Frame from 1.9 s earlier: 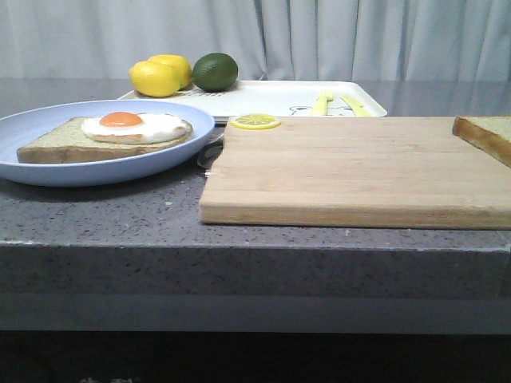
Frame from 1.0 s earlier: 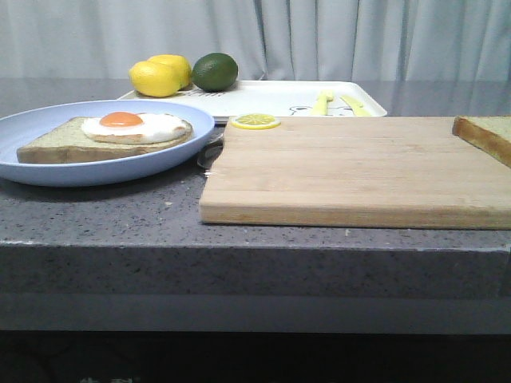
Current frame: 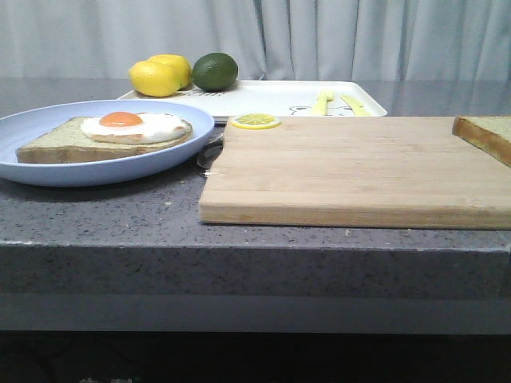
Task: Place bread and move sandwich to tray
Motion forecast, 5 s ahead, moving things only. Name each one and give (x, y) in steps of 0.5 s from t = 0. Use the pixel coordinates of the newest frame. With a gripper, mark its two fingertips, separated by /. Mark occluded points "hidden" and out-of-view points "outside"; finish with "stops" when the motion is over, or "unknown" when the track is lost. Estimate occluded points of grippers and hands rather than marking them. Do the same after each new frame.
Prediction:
plain bread slice: (493, 138) (493, 138) (493, 138) (493, 138) (493, 138) (493, 138) (493, 138) (493, 138) (493, 138) (489, 139) (478, 87)

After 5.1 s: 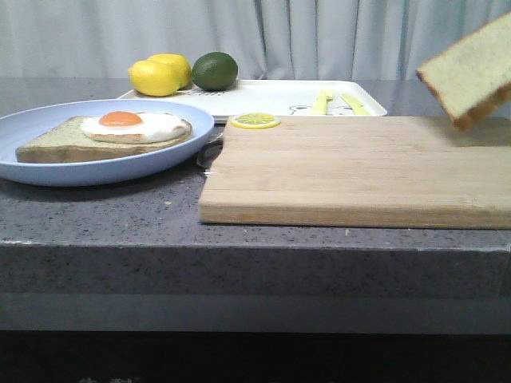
plain bread slice: (475, 70) (295, 70) (114, 69) (88, 88) (102, 112) stops
robot's right gripper: outside outside (156, 5)/(160, 15) (175, 72)/(179, 80) (179, 98)/(192, 120) (186, 59)/(212, 103) outside outside outside outside outside

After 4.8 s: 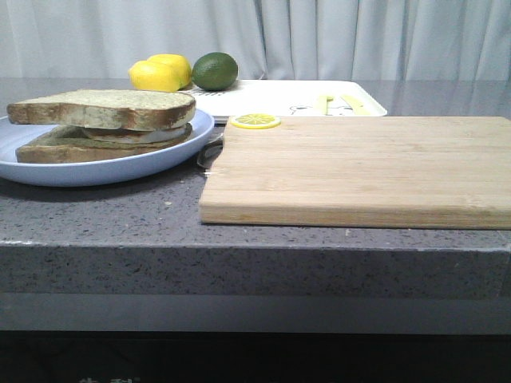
plain bread slice: (103, 109) (103, 109) (104, 109) (103, 106) (112, 83) (146, 48) (193, 44) (230, 53) (245, 66) (250, 72) (252, 73)
light blue plate: (96, 144) (96, 144) (96, 143) (96, 140) (102, 117) (132, 79) (182, 69) (220, 75) (236, 87) (242, 93) (244, 95)
bread slice with fried egg: (105, 139) (105, 139) (104, 138) (103, 134) (111, 111) (143, 76) (191, 69) (228, 78) (243, 89) (249, 91) (251, 92)
robot's left gripper: outside outside/(22, 112) outside/(33, 143) (8, 149)/(15, 148) (8, 115)/(11, 114) (41, 30)/(43, 29) (116, 34)/(118, 32) (177, 71)/(179, 71) (185, 86)/(187, 85) (181, 97)/(201, 87) (152, 63)/(174, 51)

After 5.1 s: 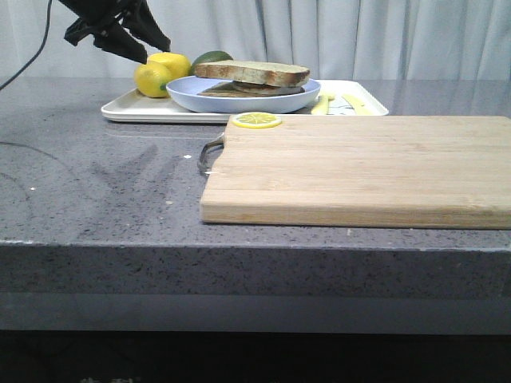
robot's left gripper: (155, 60)/(171, 51) (162, 25)/(162, 25) (126, 32)/(126, 32) outside outside outside outside outside outside outside outside

